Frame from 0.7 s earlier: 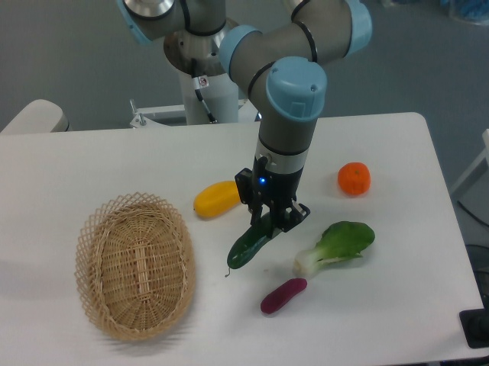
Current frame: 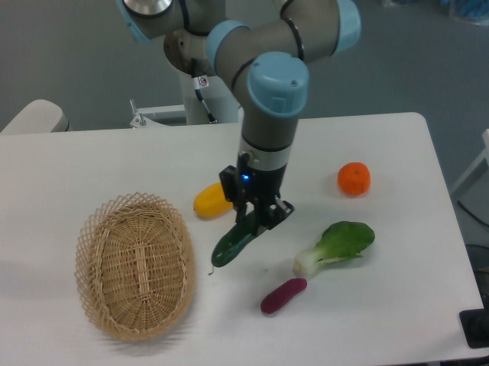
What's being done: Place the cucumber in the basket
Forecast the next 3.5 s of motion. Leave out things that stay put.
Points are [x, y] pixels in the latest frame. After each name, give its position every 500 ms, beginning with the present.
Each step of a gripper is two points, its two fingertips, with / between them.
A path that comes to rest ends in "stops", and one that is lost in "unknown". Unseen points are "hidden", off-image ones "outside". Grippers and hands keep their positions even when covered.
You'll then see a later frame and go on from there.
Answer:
green cucumber: [238, 236] [188, 238] [138, 240] [131, 248] [131, 256] [132, 262] stops
gripper: [260, 232]/[249, 224] [196, 222]/[185, 215] [144, 229]/[132, 226] [137, 245]/[125, 242] [138, 249]/[127, 246] [148, 261]/[107, 250] [201, 269]/[161, 253] [304, 242]/[268, 217]

